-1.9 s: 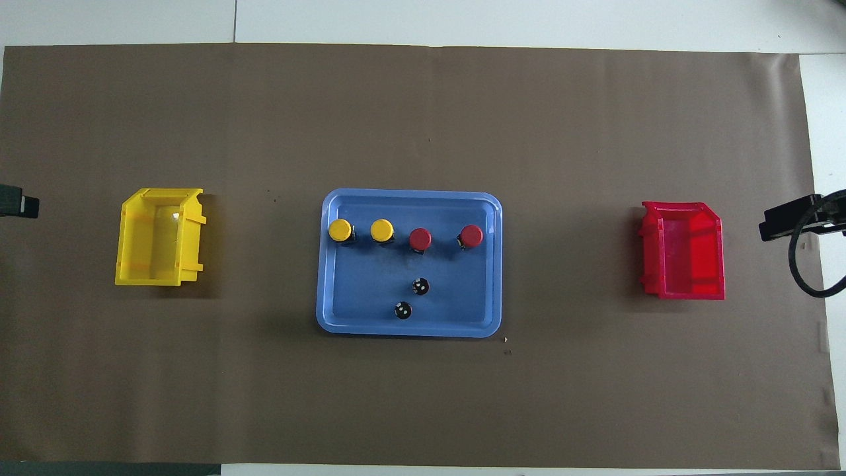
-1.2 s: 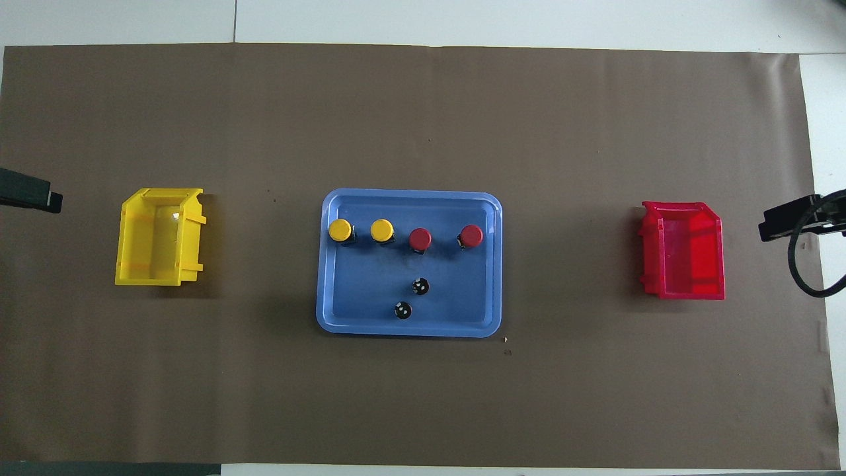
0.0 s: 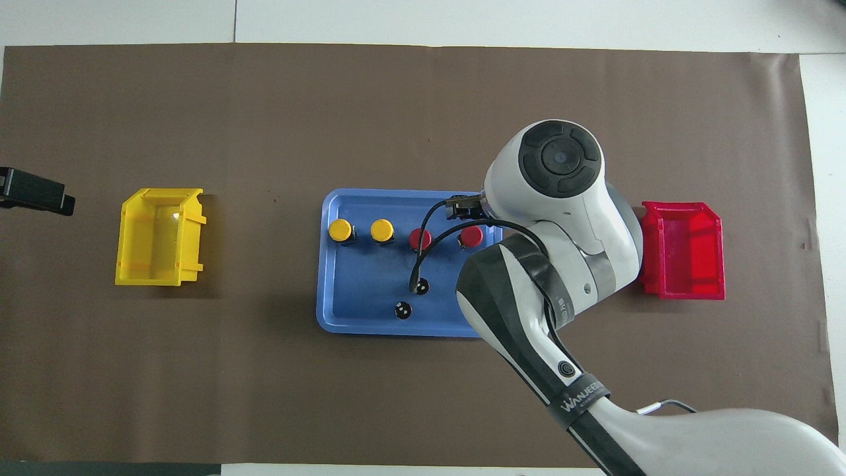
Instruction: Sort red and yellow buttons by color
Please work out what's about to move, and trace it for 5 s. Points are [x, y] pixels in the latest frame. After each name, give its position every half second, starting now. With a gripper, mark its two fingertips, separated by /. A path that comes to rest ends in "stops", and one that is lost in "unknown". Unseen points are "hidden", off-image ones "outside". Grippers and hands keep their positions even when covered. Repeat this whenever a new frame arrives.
red push button: [471, 237] hidden hidden hidden hidden [718, 249] [702, 252] [695, 260] [686, 267] [683, 271] hidden
robot's left gripper: [65, 205]/outside [66, 208]/outside [63, 214]/outside [59, 217]/outside [75, 219]/[1, 216] [284, 218]/[223, 221] [340, 219]/[290, 222] [357, 230]/[309, 234] [354, 230]/[325, 236] [339, 228]/[319, 232] [173, 204]/[148, 205]
robot's right gripper: [517, 209]/[464, 212] [493, 229]/[448, 234] [490, 236]/[454, 240] [481, 238]/[460, 241] [524, 203]/[500, 205] [739, 242]/[714, 246] [717, 255]/[694, 260] [712, 262]/[690, 268] [699, 269]/[678, 274] [698, 272]/[676, 278] [728, 247]/[694, 258]

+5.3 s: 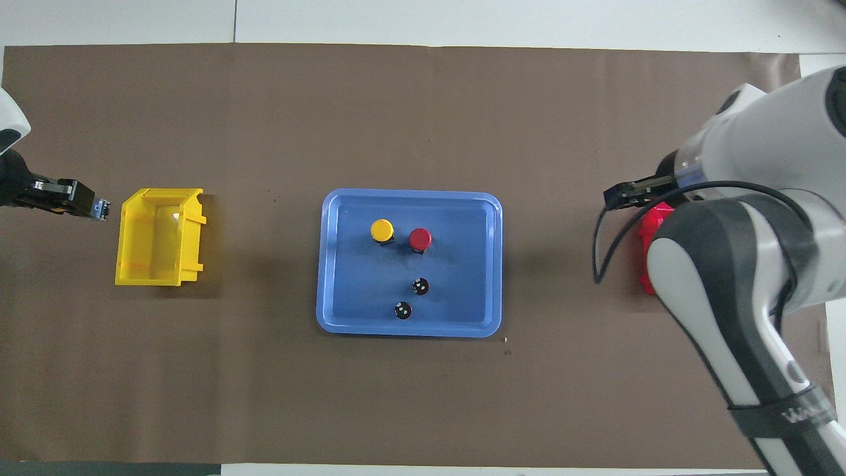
red push button: [420, 241] [420, 241] hidden hidden hidden hidden hidden hidden [693, 231] [687, 234] [681, 238]
yellow push button: [91, 208] [83, 204] [113, 218] [141, 238] [153, 250] [155, 254] hidden hidden hidden hidden [155, 254]
robot's left gripper: [83, 208]/[58, 206] [73, 203]/[49, 201] [112, 221]/[90, 219] [143, 240]/[122, 238] [160, 255]/[140, 253] [167, 257]/[131, 253] [151, 247]/[110, 243] [258, 212]/[197, 216] [382, 216]/[333, 223] [400, 221]/[353, 228] [393, 225]/[369, 230]
robot's right gripper: [650, 193]/[604, 201] [474, 211]/[430, 210] [436, 232]/[397, 231] [438, 234]/[400, 234] [435, 237]/[407, 237] [449, 224]/[427, 224] [655, 200]/[629, 205] [713, 224]/[690, 230] [711, 224]/[689, 231] [699, 228]/[678, 235] [691, 233]/[671, 239]

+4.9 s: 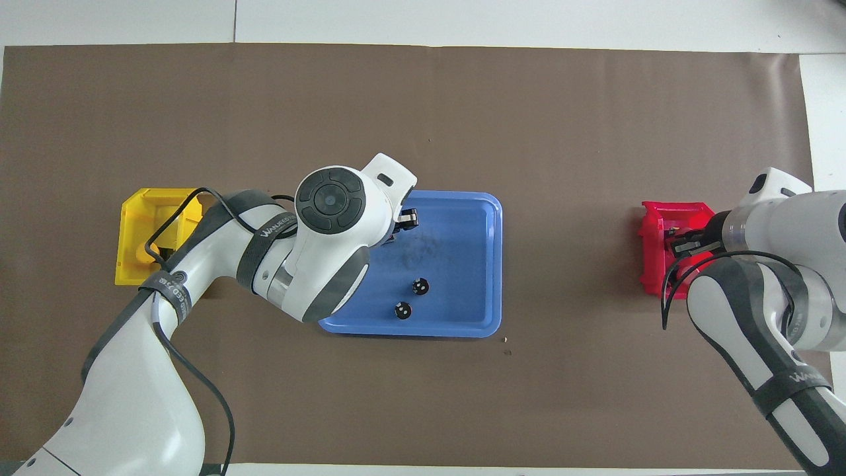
yellow push button: hidden hidden [253, 190] [143, 177] [140, 196] [150, 209] [158, 212] stops
robot's left gripper: [393, 225]/[368, 229] [387, 224]/[366, 228] [246, 172]/[221, 176] [133, 166]/[108, 167] [143, 190]/[119, 189] [154, 203]/[131, 202] [166, 209]/[144, 207] [166, 209]/[142, 207] [160, 199]/[125, 197] [124, 179]/[66, 173] [60, 181]/outside
robot's right gripper: [691, 233]/[671, 239] [699, 228]/[670, 237] [757, 209]/[703, 225] outside/[797, 235] outside/[803, 225] outside/[802, 226] outside/[800, 230] stops

